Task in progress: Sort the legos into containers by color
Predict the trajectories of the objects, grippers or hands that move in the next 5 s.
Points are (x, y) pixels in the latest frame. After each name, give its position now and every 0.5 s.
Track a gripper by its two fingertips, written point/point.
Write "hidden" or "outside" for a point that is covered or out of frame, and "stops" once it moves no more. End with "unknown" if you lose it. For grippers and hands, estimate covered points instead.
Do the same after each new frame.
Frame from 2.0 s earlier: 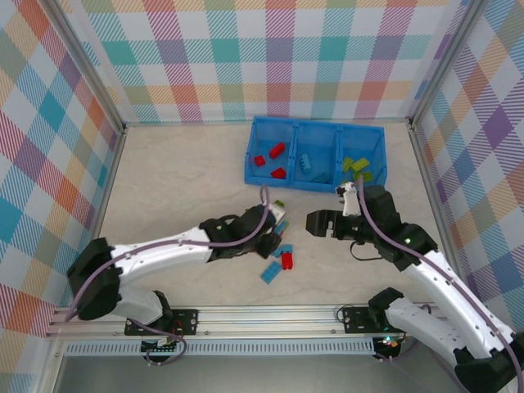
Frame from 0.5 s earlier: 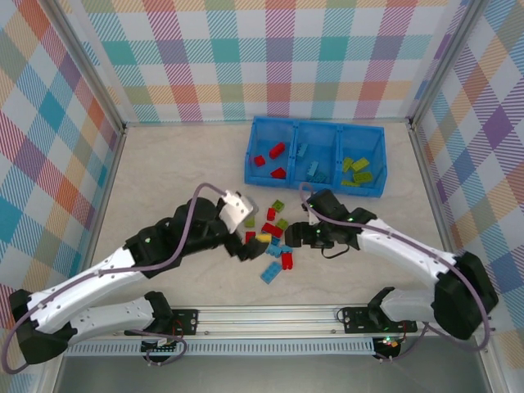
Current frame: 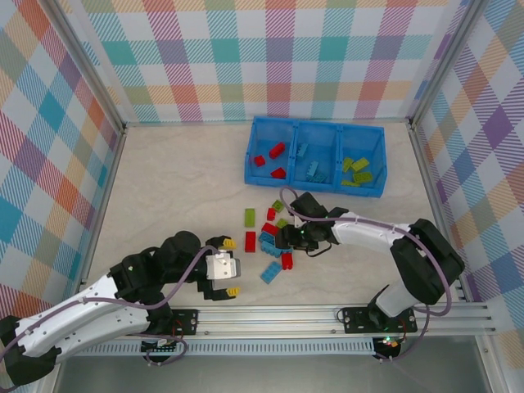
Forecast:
small blue lego brick: (287, 249) (287, 250) hidden hidden (300, 177) (300, 177) (300, 177) hidden hidden hidden hidden
long green lego brick: (250, 217) (250, 217) (250, 217) (250, 217) (250, 217) (250, 217) (263, 208) (295, 184) (327, 160) (355, 163) (349, 173)
robot's left gripper: (237, 250)/(239, 286) (237, 254)/(237, 290) (237, 252)/(238, 288) (234, 246)/(238, 282) (230, 224)/(247, 252) (230, 208)/(255, 212) (240, 213)/(257, 213) (247, 217)/(254, 217) (320, 165)/(327, 166) (351, 161)/(359, 165) (342, 166)/(355, 173)
robot's right gripper: (278, 245)/(292, 246) (283, 246)/(291, 246) (303, 188)/(312, 189) (305, 156)/(320, 156) (299, 165)/(317, 165) (286, 231)/(304, 229) (285, 232)/(306, 231) (287, 229)/(309, 229) (324, 208)/(352, 213) (341, 212)/(372, 219) (341, 215)/(371, 222)

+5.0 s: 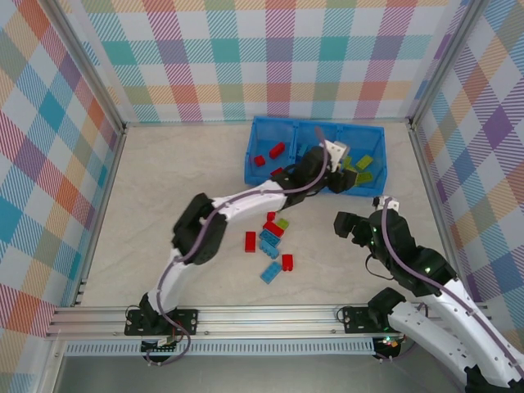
small green lego brick: hidden (278, 205) (278, 205) hidden hidden hidden hidden hidden (370, 186) stops
robot's left gripper: (341, 166)/(355, 173) (265, 185)/(280, 200) (214, 223)/(232, 254) (217, 226)/(232, 258) (218, 226)/(232, 259) (217, 227)/(231, 259) (214, 225)/(230, 256) (203, 200)/(233, 215) (228, 229)/(250, 230) (238, 239)/(255, 240) (242, 241)/(251, 241)
robot's right gripper: (341, 215)/(371, 222) (300, 214)/(329, 216) (272, 199)/(295, 206) (270, 202)/(285, 207) (281, 206)/(289, 208) (341, 158)/(349, 162) (352, 153)/(365, 161) (322, 171)/(337, 177) (292, 235)/(308, 236) stops

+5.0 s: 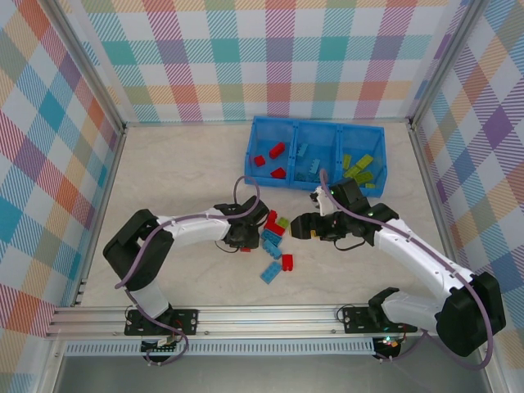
long red lego brick: (246, 242) hidden hidden hidden (269, 160) (269, 160) (269, 160) hidden hidden hidden (269, 160)
small red lego brick: (272, 216) (272, 216) (272, 216) (272, 216) (272, 216) hidden hidden hidden (260, 171) stops
robot's left gripper: (242, 241)/(251, 241) (250, 175)/(259, 175) (263, 153)/(276, 153) (244, 165)/(258, 164) (210, 212)/(230, 236) (228, 235)/(236, 270) (228, 236)/(236, 271) (225, 233)/(234, 268) (226, 232)/(235, 266) (228, 232)/(237, 266) (234, 234)/(242, 266)
robot's right gripper: (291, 232)/(307, 233) (290, 223)/(306, 223) (289, 219)/(305, 219) (283, 221)/(300, 223) (265, 212)/(280, 211) (267, 217)/(277, 216) (267, 209)/(272, 208) (261, 152)/(266, 150) (261, 154)/(271, 151) (271, 182)/(283, 179) (269, 252)/(283, 245)

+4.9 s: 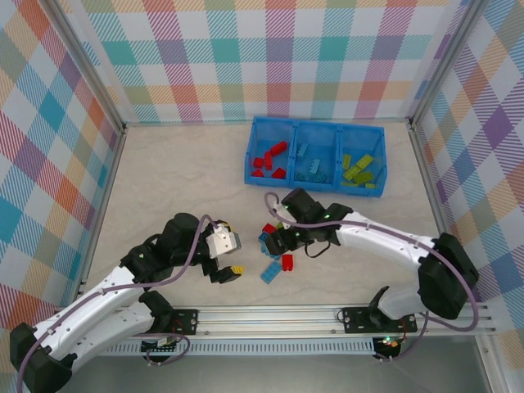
long blue lego brick: (271, 251) (271, 251) hidden (265, 224) (318, 152) hidden (323, 152) stops
long blue lego brick: (269, 240) (269, 240) hidden (294, 237) stops
long red lego brick: (273, 232) (273, 232) hidden hidden (277, 228) (277, 228) (277, 228) (277, 228) (277, 228) (277, 229) (279, 215)
robot's left gripper: (234, 234)/(242, 266) (234, 233)/(242, 266) (233, 233)/(242, 265) (233, 233)/(242, 265) (229, 229)/(239, 262) (224, 225)/(238, 255) (230, 206)/(252, 225) (262, 214)/(272, 240) (275, 212)/(274, 239) (271, 225)/(270, 239) (271, 226)/(270, 236)
robot's right gripper: (270, 246)/(283, 240) (270, 251)/(277, 247) (268, 256)/(276, 252) (264, 234)/(269, 231) (311, 156)/(317, 156) (303, 154)/(317, 156) (286, 211)/(301, 208) (293, 235)/(312, 231) stops

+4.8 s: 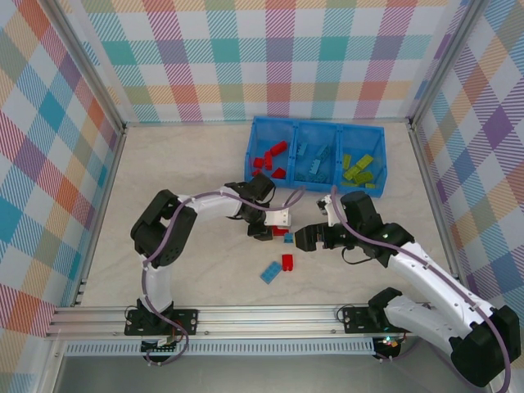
long red lego brick: (278, 230) (280, 191) (279, 163) (279, 155) stops
small green lego brick: hidden (283, 219) (283, 219) (283, 219) (283, 219) hidden hidden hidden (350, 160) stops
robot's left gripper: (272, 227)/(271, 237) (271, 198)/(274, 207) (265, 149)/(273, 157) (252, 157)/(265, 167) (247, 203)/(257, 227) (244, 237)/(248, 271) (248, 239)/(250, 274) (247, 229)/(254, 264) (240, 223)/(251, 256) (250, 226)/(258, 259) (292, 232)/(295, 262)
robot's right gripper: (294, 238)/(315, 234) (298, 234)/(319, 229) (301, 235)/(322, 231) (301, 232)/(327, 232) (274, 218)/(298, 217) (271, 220)/(286, 219) (279, 219)/(287, 218) (342, 165)/(350, 168) (356, 152)/(369, 159) (325, 180)/(343, 187) (311, 239)/(332, 242)

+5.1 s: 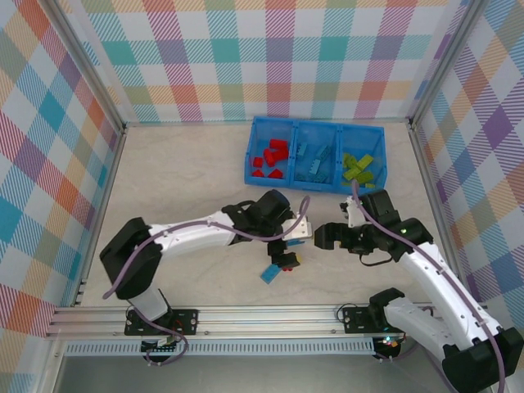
long blue lego brick: (294, 239) (295, 239) (297, 232) (310, 193) (321, 156) (313, 166) (308, 172) (308, 172) (308, 172) (308, 172) hidden
small red lego brick: (287, 262) (286, 262) (285, 262) (285, 262) (285, 262) (285, 262) (285, 262) (285, 262) (287, 262) (283, 247) hidden
robot's left gripper: (297, 230)/(299, 259) (297, 230)/(300, 250) (298, 234)/(299, 239) (309, 178)/(312, 183) (317, 152)/(322, 157) (304, 148)/(316, 159) (251, 181)/(266, 197) (221, 228)/(234, 263) (229, 244)/(234, 279) (232, 247)/(234, 283) (230, 242)/(235, 277)
robot's right gripper: (315, 241)/(338, 244) (317, 242)/(343, 246) (315, 240)/(341, 245) (310, 240)/(334, 243) (308, 239)/(331, 241) (306, 237)/(330, 240) (287, 256)/(312, 252) (277, 260)/(293, 255) (278, 262)/(291, 258) (281, 251)/(289, 248) (265, 163)/(273, 162)

